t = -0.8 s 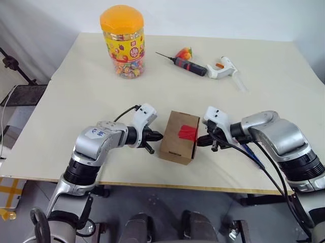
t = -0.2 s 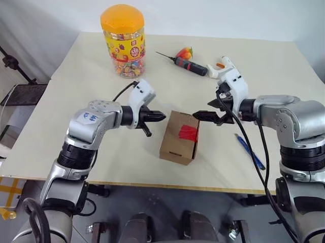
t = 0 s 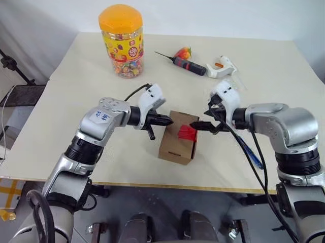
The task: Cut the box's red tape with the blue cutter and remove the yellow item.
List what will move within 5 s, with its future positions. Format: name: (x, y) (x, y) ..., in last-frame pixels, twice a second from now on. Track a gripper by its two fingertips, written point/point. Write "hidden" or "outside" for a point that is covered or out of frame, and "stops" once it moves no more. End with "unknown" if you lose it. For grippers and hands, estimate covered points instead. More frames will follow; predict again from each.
cardboard box with red tape: (179, 138) (179, 138) (183, 139) (185, 140) (183, 140) (181, 140) (187, 135) (196, 130) (204, 125) (199, 125) (195, 126)
left gripper: (173, 123)/(172, 120) (174, 126)/(173, 124) (174, 127)/(173, 125) (174, 127)/(173, 125) (174, 127)/(173, 125) (173, 129)/(172, 127) (175, 129)/(174, 127) (175, 124)/(174, 122) (176, 120)/(174, 118) (178, 118)/(177, 116) (173, 126)/(172, 124)
right gripper: (189, 125)/(204, 113) (194, 126)/(198, 124) (205, 136)/(208, 135) (210, 139)/(212, 137) (201, 133)/(202, 132) (192, 137)/(193, 136) (198, 131)/(199, 129) (205, 119)/(206, 114) (212, 107)/(213, 99) (208, 107)/(206, 100) (210, 109)/(208, 101)

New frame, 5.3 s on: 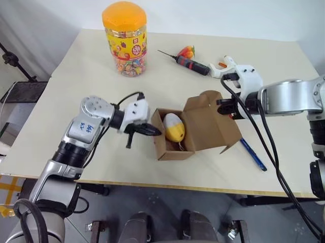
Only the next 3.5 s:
cardboard box with red tape: (195, 128) (194, 136) (203, 128) (207, 127) (209, 130) (212, 134) (212, 134) (213, 138)
yellow and white plush toy: (174, 128) (178, 131) (179, 129) (179, 129) (180, 129) (184, 127) (193, 113) (139, 99)
left gripper: (162, 134)/(160, 132) (166, 137)/(164, 135) (166, 136)/(165, 128) (169, 116)/(166, 90) (179, 125)/(179, 109) (187, 128)/(189, 124) (196, 107)/(198, 105) (138, 95)/(140, 93)
right gripper: (217, 110)/(216, 102) (212, 127)/(212, 118) (209, 117)/(212, 115) (239, 111)/(257, 100) (235, 123)/(251, 106) (232, 130)/(249, 107) (233, 128)/(249, 105) (244, 118)/(255, 94)

